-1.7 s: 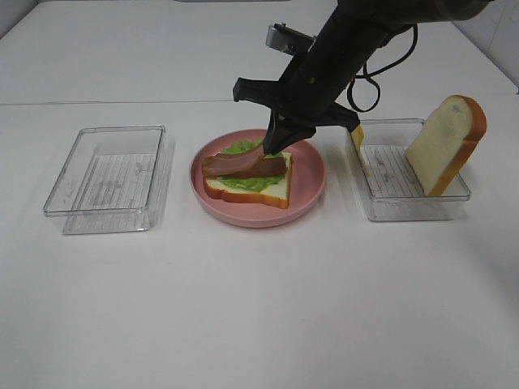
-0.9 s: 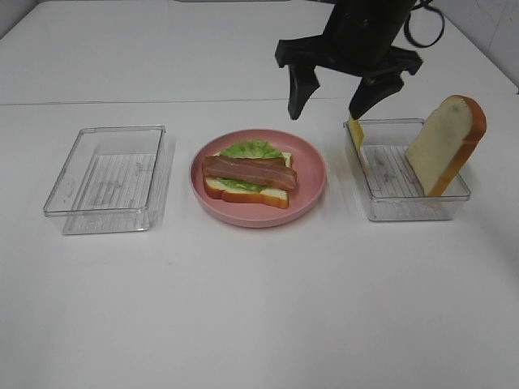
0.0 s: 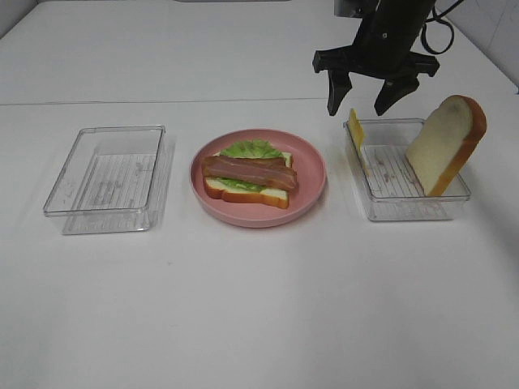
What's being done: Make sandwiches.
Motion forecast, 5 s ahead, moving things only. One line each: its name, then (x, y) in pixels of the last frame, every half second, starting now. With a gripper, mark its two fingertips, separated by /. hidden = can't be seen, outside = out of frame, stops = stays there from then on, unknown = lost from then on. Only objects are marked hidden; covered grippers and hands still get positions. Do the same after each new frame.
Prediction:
yellow cheese slice: (358, 141) (358, 141) (358, 141) (358, 140) (358, 126) (330, 89) (267, 83) (229, 118) (237, 143) (244, 167) (247, 185)
black robot gripper: (332, 115)/(379, 115) (343, 128)/(371, 127) (344, 130)/(369, 128) (346, 129)/(364, 127) (353, 113)/(357, 113) (327, 70)/(331, 71) (268, 56)/(272, 61) (230, 93)/(234, 99) (236, 116)/(250, 124) (243, 140)/(266, 149) (262, 113)/(306, 128)

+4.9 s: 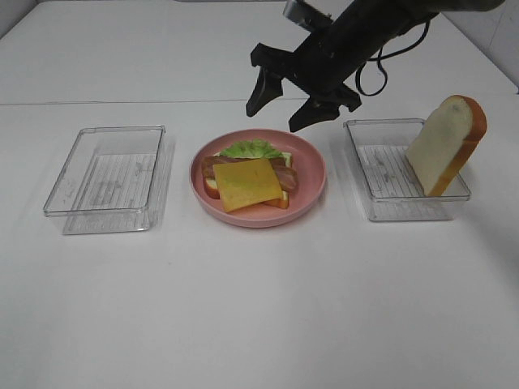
white bread slice: (446, 145) (446, 145) (446, 145) (447, 145) (447, 145) (445, 114) (391, 70) (295, 87) (247, 121) (228, 154) (235, 157)
black robot gripper: (249, 116)/(292, 131) (350, 96)/(400, 109) (450, 76)/(508, 86) (454, 91)/(498, 97) (457, 107)/(487, 108) (460, 84)/(481, 84) (413, 35)/(434, 39) (319, 56)/(338, 65) (270, 95)/(288, 106) (250, 132)/(268, 145) (253, 128)/(284, 150)

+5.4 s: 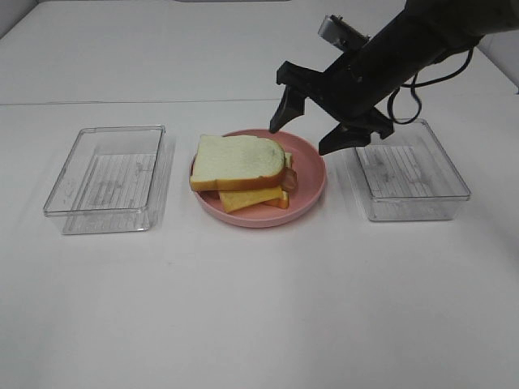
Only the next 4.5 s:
black robot gripper: (272, 132)/(320, 154) (373, 134)/(436, 130) outside outside outside outside outside outside outside outside

